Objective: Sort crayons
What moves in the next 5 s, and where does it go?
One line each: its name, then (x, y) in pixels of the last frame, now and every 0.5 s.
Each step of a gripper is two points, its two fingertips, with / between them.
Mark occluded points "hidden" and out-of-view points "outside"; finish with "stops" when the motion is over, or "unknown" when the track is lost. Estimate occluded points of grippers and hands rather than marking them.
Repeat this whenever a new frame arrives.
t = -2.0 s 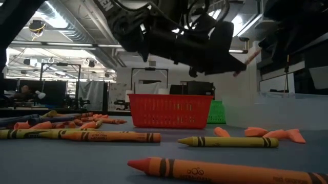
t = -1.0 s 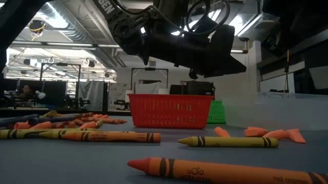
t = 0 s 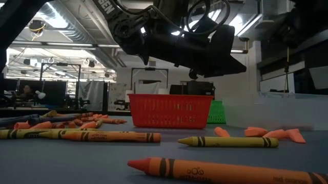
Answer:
yellow crayon: hidden hidden hidden hidden hidden hidden hidden (267, 65) (229, 67) (183, 57) (169, 51)
red-orange crayon: (232, 173) (232, 173) (232, 173) (232, 173) (232, 173) (230, 173) (228, 172) (225, 172) stops
robot's left gripper: (241, 69)/(245, 68) (241, 71)/(244, 69) (241, 71)/(244, 70) (241, 71)/(244, 70) (241, 71)/(244, 70) (241, 71)/(244, 70) (235, 45)/(238, 43) (210, 30)/(211, 28) (185, 7)/(186, 4) (174, 9)/(174, 5) outside
robot's right gripper: outside/(308, 27) outside outside outside outside outside outside (318, 81)/(312, 81) (239, 70)/(237, 69) (197, 66)/(196, 65) (184, 58)/(184, 58)

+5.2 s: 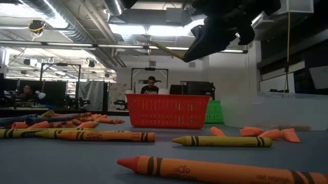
yellow crayon: (168, 51) (167, 52) (167, 121) stops
orange crayon: (107, 136) (107, 136) (107, 136) (107, 136) (107, 136) (107, 136) (107, 136) (108, 136) (131, 109) (153, 82) (165, 68)
yellow crayon: (83, 134) (83, 134) (83, 134) (83, 134) (83, 134) (83, 134) (83, 134) (84, 134) (85, 132) (86, 130) (87, 129)
yellow crayon: (46, 133) (46, 133) (46, 133) (46, 133) (46, 133) (46, 133) (46, 133) (46, 133) (48, 132) (51, 130) (52, 129)
robot's left gripper: outside outside (155, 13)/(154, 6) (156, 23)/(156, 16) (150, 85)/(150, 81) (143, 120)/(142, 119) (137, 140)/(134, 141) (144, 137)/(143, 138) (150, 132)/(150, 133) (177, 84)/(177, 84) (187, 66)/(188, 66)
robot's right gripper: (184, 60)/(184, 60) (184, 61)/(184, 61) (186, 61)/(183, 60) (189, 64)/(185, 63) (189, 64)/(185, 63) (189, 63)/(185, 63) (189, 63)/(185, 63) (198, 63)/(193, 63) (238, 40)/(232, 43) (256, 36)/(250, 39) (261, 33)/(253, 38)

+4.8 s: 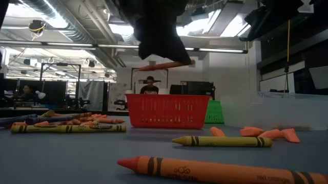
orange crayon: (167, 65) (162, 72) (158, 79) (153, 86) hidden hidden hidden hidden hidden hidden hidden
dark blue crayon: hidden hidden hidden hidden hidden hidden hidden hidden hidden (325, 118) (282, 84)
red-orange crayon: (224, 172) (224, 172) (224, 172) (224, 172) (224, 172) (224, 172) (224, 172) (223, 172) (221, 172) (219, 171) (217, 171)
robot's left gripper: (186, 63)/(186, 63) (182, 76)/(182, 76) (169, 83)/(169, 83) (164, 85)/(164, 85) (165, 85)/(165, 85) (165, 85)/(165, 85) (165, 85)/(165, 85) (165, 85)/(165, 85) (165, 85)/(165, 85) (171, 80)/(171, 80) (179, 50)/(179, 50)
robot's right gripper: (256, 36)/(250, 40) (262, 31)/(255, 38) (271, 64)/(265, 70) (291, 38)/(279, 50) outside outside outside outside outside outside (310, 75)/(303, 76)

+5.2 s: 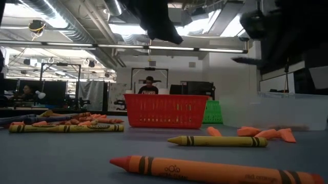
dark blue crayon: (254, 62) (242, 80) (233, 88) (206, 83) (204, 84) (203, 84) hidden hidden hidden hidden hidden
red-orange crayon: (217, 171) (217, 171) (217, 171) (217, 171) (217, 171) (217, 171) (217, 171) (217, 171) (220, 171) (223, 169) (219, 141)
robot's left gripper: (181, 42)/(181, 41) (177, 13)/(176, 9) outside outside outside (197, 2)/outside (177, 88)/(175, 78) (170, 94)/(164, 83) (162, 175)/outside (165, 175)/(163, 180) (182, 138)/(182, 138)
robot's right gripper: (270, 63)/(266, 63) (243, 75)/(241, 75) (244, 85)/(241, 85) (217, 82)/(216, 81) (216, 83)/(215, 82) (214, 82)/(213, 82) (217, 84)/(211, 80) (217, 84)/(211, 80) (217, 84)/(211, 80) (235, 79)/(229, 78) (241, 49)/(234, 52)

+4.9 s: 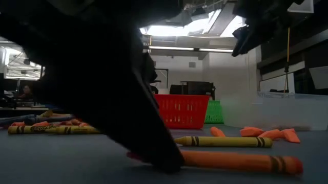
red-orange crayon: (215, 160) (232, 62) (209, 68) (187, 76) (182, 79) (184, 81) (184, 84) (184, 87) hidden hidden hidden
robot's left gripper: (174, 153)/(173, 153) (213, 63)/(214, 62) (204, 63)/(205, 62) (177, 79)/(177, 79) (175, 79)/(175, 79) (179, 89)/(179, 89) (179, 89)/(179, 89) (179, 89)/(179, 89) (178, 89)/(180, 89) (190, 74)/(192, 73) (206, 68)/(208, 66)
robot's right gripper: (241, 53)/(234, 55) (239, 47)/(232, 51) (239, 47)/(232, 51) (237, 47)/(231, 51) (230, 54)/(223, 59) (228, 67)/(223, 71) (220, 68)/(216, 75) (216, 68)/(209, 75) (233, 55)/(219, 64) (262, 44)/(241, 58) (271, 44)/(248, 58)

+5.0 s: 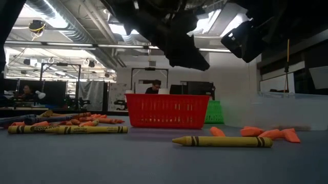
yellow crayon: (222, 142) (222, 142) (222, 142) (225, 143) (230, 144) (234, 105) (217, 55) (201, 57) (178, 79) hidden hidden
robot's left gripper: (206, 68)/(208, 66) (205, 58)/(206, 51) (206, 75)/(208, 70) (199, 138)/(201, 140) (197, 147)/(197, 148) (204, 117)/(204, 117) (198, 51)/(198, 51) (191, 58)/(191, 58) (164, 76)/(164, 76) (157, 80)/(157, 78) (121, 66)/(120, 64)
robot's right gripper: (271, 44)/(248, 58) (252, 66)/(236, 72) (247, 69)/(232, 73) (248, 69)/(232, 72) (255, 64)/(239, 68) (269, 20)/(253, 30) (273, 9)/(257, 20) stops

